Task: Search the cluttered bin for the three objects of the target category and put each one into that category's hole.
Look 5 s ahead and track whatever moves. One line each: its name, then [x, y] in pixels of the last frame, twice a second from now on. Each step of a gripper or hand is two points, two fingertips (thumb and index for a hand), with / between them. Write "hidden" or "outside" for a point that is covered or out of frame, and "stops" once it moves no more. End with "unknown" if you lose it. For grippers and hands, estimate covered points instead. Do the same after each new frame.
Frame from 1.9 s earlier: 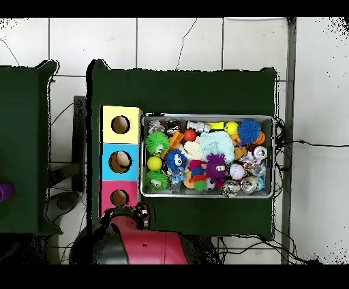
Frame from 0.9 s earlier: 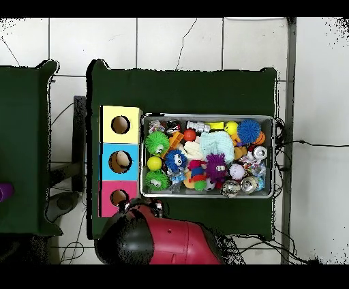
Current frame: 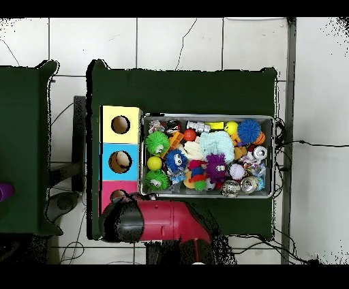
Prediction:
gripper: [138, 199]/[150, 197] [155, 190]/[167, 189] [167, 181]/[179, 181] [180, 181]/[191, 181] [185, 186]/[197, 185] [185, 189]/[196, 188] [183, 187]/[194, 186] [185, 186]/[196, 185] [185, 188]/[196, 187] [190, 188]/[200, 187] [202, 185]/[213, 184]

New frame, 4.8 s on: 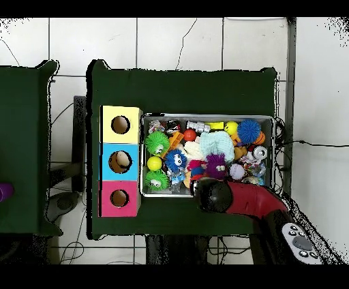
gripper: [198, 185]/[208, 184] [208, 185]/[218, 185] [216, 181]/[227, 181] [221, 181]/[231, 181] [225, 179]/[235, 179] [227, 177]/[237, 176] [226, 175]/[236, 174] [226, 172]/[237, 170] [232, 163]/[243, 162] [238, 154]/[250, 153] [242, 145]/[253, 144]

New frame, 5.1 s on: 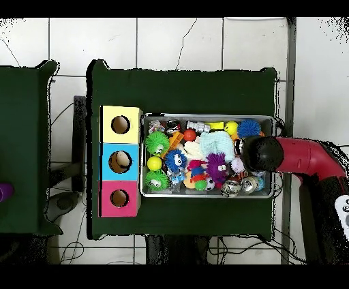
crumpled paper ball: hidden hidden hidden [251, 159] [251, 159] [251, 159] [251, 159] [252, 158] [250, 157] [247, 156] [238, 153]
white baseball: [238, 165] [238, 165] [238, 165] [239, 165] [239, 165] [239, 165] [239, 165] [239, 165] [238, 164] [234, 164] [221, 163]
purple spiky toy: [217, 167] [217, 167] [217, 167] [217, 167] [217, 167] [217, 167] [217, 167] [217, 167] [217, 167] [216, 167] [209, 167]
gripper: [243, 144]/[254, 143] [243, 150]/[254, 149] [246, 153]/[257, 152] [253, 159]/[264, 158] [257, 167]/[268, 166] [255, 170]/[265, 169] [254, 169]/[265, 169] [256, 167]/[264, 167] [258, 162]/[258, 162] [248, 162]/[248, 162] [232, 161]/[232, 161]

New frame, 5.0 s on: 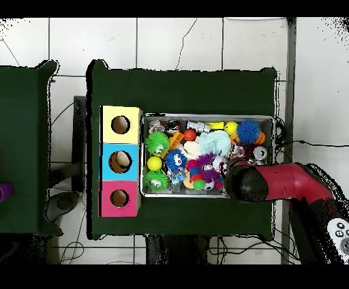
crumpled paper ball: [237, 153] [218, 155] [212, 155] [202, 155] [188, 155] [181, 156] hidden hidden hidden hidden hidden
white baseball: [220, 163] [217, 139] [215, 129] stops
purple spiky toy: [208, 167] [212, 167] hidden hidden hidden hidden [216, 168] stops
gripper: [232, 161]/[232, 161] [228, 162]/[228, 162] [226, 162]/[226, 162] [215, 162]/[215, 162] [198, 162]/[198, 162] [186, 166]/[186, 166] [176, 165]/[176, 165] [168, 161]/[168, 161] [155, 155]/[155, 155] [138, 143]/[138, 143] [127, 137]/[127, 137]

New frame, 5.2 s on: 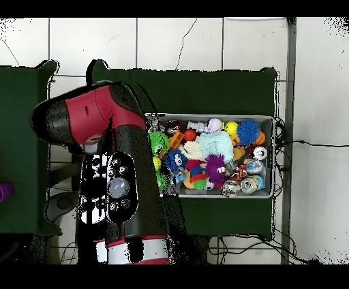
gripper: [125, 138]/[125, 138] [122, 131]/[122, 131] [121, 122]/[121, 122] [118, 121]/[118, 121] [118, 122]/[118, 122] [121, 124]/[121, 124] [121, 123]/[127, 124] [121, 122]/[129, 123] [120, 126]/[128, 127] [121, 138]/[130, 140] [127, 142]/[138, 145]

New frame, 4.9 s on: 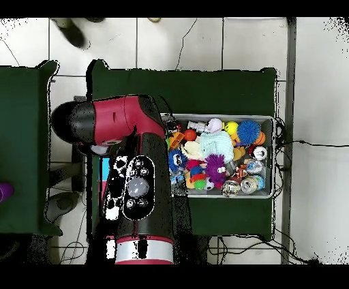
human hand: outside outside outside [305, 21]/[311, 25] [305, 32]/[304, 38] [306, 38]/[302, 44] [304, 37]/[301, 44] [271, 47]/[262, 51] [242, 27]/[223, 34] [232, 17]/[219, 19] outside
gripper: [125, 143]/[136, 146] [136, 138]/[147, 142] [167, 134]/[179, 138] [189, 133]/[201, 138] [187, 138]/[198, 141] [177, 139]/[189, 141] [165, 139]/[176, 140] [160, 141]/[171, 142] [157, 141]/[167, 142] [153, 138]/[163, 139] [153, 136]/[162, 137]

